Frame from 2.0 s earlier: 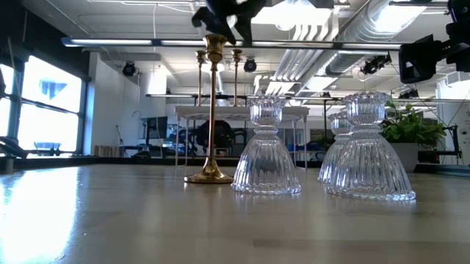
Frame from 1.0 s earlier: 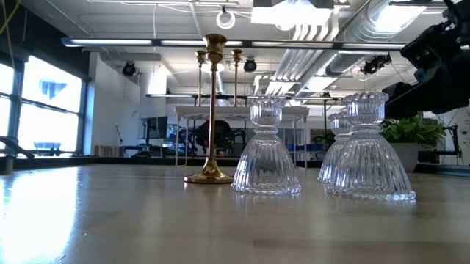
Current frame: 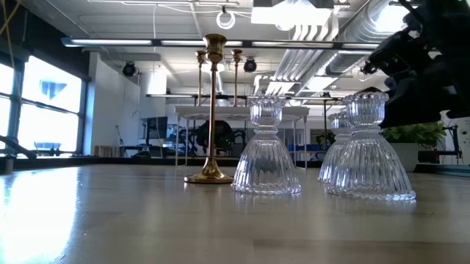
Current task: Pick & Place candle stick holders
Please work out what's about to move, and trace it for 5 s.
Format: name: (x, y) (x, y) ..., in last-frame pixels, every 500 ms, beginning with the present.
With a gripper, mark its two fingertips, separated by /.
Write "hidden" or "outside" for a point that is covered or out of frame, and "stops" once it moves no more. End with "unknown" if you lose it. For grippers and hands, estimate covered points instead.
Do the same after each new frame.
clear ribbed glass candle holder: (343, 150) (343, 150) (342, 150) (339, 131) (337, 86) (339, 66) (341, 66) stops
robot's right gripper: (361, 127)/(342, 128) (340, 134)/(322, 133) (340, 140)/(326, 139) (333, 140)/(326, 137) (328, 75)/(321, 78) (336, 52)/(329, 56) (337, 54)/(330, 58) (336, 55)/(329, 59) (336, 55)/(329, 59) (338, 56)/(330, 60) (340, 57)/(332, 61)

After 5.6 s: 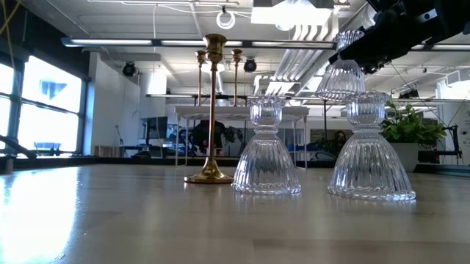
clear ribbed glass candle holder: (344, 68) (344, 68) (346, 68) (346, 66) (347, 53) (346, 24) (344, 11) (343, 15) stops
robot's left gripper: outside outside outside outside outside (288, 22)/outside (305, 25)/outside (317, 30)/outside (322, 39)/(355, 17) (335, 36)/(371, 9) (339, 44)/(377, 22)
robot's right gripper: (340, 57)/(332, 61) (340, 57)/(332, 61) (342, 56)/(333, 60) (342, 56)/(333, 60) (344, 40)/(334, 45) outside/(338, 4) outside outside/(336, 1) stops

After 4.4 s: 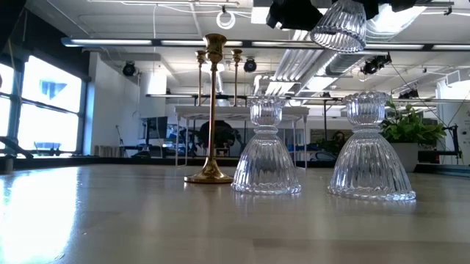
clear ribbed glass candle holder: (343, 15) (343, 16) (344, 17) (343, 21) (343, 16) (342, 12) (342, 9) (343, 7) (344, 6) (343, 14) (338, 33)
robot's left gripper: (334, 34)/(369, 6) (339, 45)/(377, 22) (343, 42)/(371, 26) (348, 37)/(370, 23) (349, 35)/(370, 22) (344, 39)/(370, 23) (342, 44)/(372, 24) (344, 44)/(374, 23) (350, 43)/(381, 15) (349, 44)/(378, 18) (346, 54)/(373, 30)
robot's right gripper: outside/(336, 2) outside/(336, 2) outside/(337, 2) outside/(337, 5) outside outside outside outside outside outside outside

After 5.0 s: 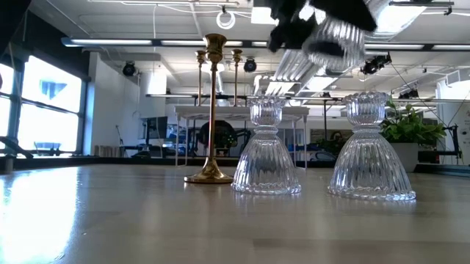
clear ribbed glass candle holder: (338, 33) (324, 51) (308, 66) (272, 18) (252, 36) (231, 54) (215, 70) (215, 81) (214, 84) stops
robot's left gripper: (346, 54)/(373, 30) (336, 60)/(355, 48) (326, 63)/(339, 59) (292, 14)/(301, 9) (242, 28)/(248, 26) (230, 57)/(236, 55) (230, 66)/(235, 64) (229, 82)/(236, 82) (221, 88)/(229, 88) (218, 84)/(226, 84) (216, 82)/(225, 82)

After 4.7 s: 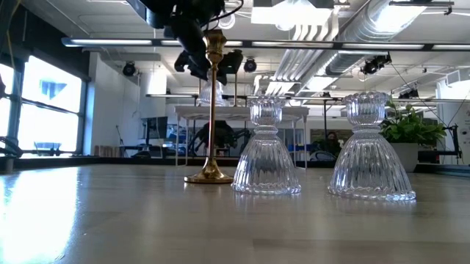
robot's left gripper: (217, 83)/(225, 83) (217, 83)/(226, 83) (219, 85)/(228, 84) (223, 90)/(231, 90) (224, 91)/(233, 91) (219, 92)/(233, 92) (223, 82)/(236, 83) (220, 64)/(233, 68) (215, 39)/(228, 46) outside outside

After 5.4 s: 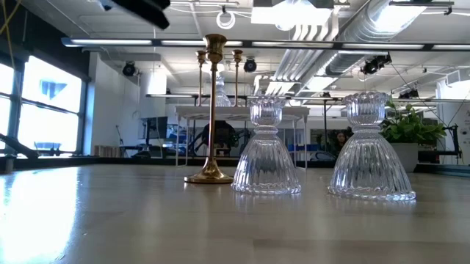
tall brass candlestick: (212, 111) (212, 111) (212, 111) (212, 111) (213, 111) (218, 100) (232, 67) (260, 0) (295, 0) (301, 0) (304, 0)
robot's left gripper: (170, 22)/(171, 3) (165, 76)/(174, 71) (187, 118)/(198, 114) (205, 103)/(213, 97) (220, 106)/(230, 101) (226, 106)/(227, 105) (237, 66)/(237, 65) outside outside outside outside

